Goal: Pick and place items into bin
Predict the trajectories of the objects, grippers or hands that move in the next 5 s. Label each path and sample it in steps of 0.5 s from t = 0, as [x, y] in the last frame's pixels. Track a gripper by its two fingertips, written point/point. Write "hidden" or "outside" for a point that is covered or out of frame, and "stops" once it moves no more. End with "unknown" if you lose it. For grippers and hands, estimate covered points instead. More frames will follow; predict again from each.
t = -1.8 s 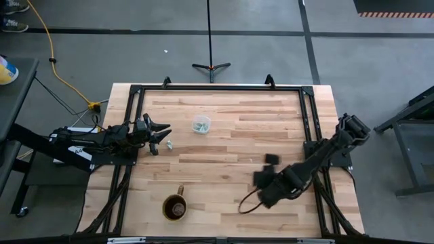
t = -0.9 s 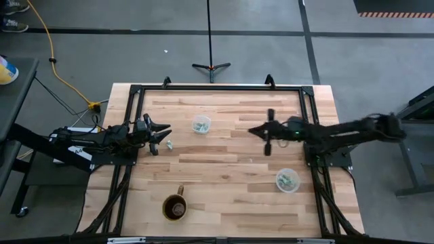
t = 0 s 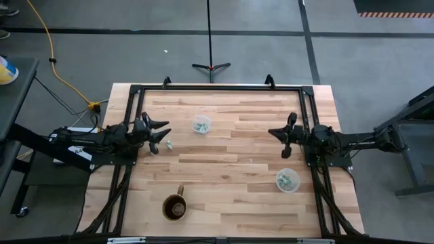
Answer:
small pale green piece: [170, 144] [170, 144] hidden hidden hidden hidden hidden hidden [194, 126] hidden [201, 127]
robot's left gripper: [168, 122]/[171, 130] [171, 122]/[176, 130] [171, 134]/[178, 137] [166, 144]/[175, 146] [162, 144]/[170, 144] [162, 144]/[171, 144] [164, 143]/[172, 143] [175, 141]/[176, 141] [196, 117]/[198, 118] [198, 119]/[201, 122] [183, 136]/[189, 141]

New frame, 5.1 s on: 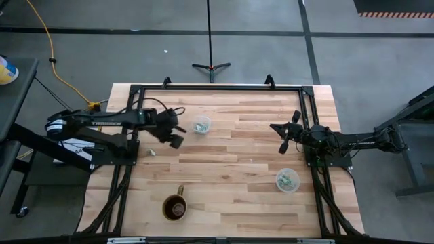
robot's left gripper: [173, 141]/[180, 146] [150, 146]/[159, 151] [150, 145]/[158, 152] [149, 150]/[154, 157] [160, 142]/[163, 148] [152, 144]/[155, 154] [149, 142]/[152, 154] [148, 144]/[151, 155] [147, 148]/[150, 155] [154, 151]/[154, 152] [195, 127]/[195, 128]

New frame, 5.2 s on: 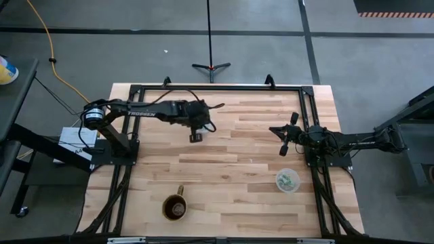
robot's left gripper: [202, 123]/[202, 124] [201, 115]/[203, 122] [208, 117]/[209, 122] [189, 126]/[189, 127] [175, 124]/[175, 125] [171, 125]/[171, 126] [171, 129]/[171, 130] [171, 129]/[171, 131] [171, 130]/[171, 132] stops
robot's right gripper: [269, 129]/[269, 128] [269, 129]/[269, 128] [269, 129]/[269, 128] [269, 128]/[269, 127] [268, 132]/[268, 132] [268, 133]/[268, 132] [268, 137]/[268, 137] [269, 131]/[269, 131] stops

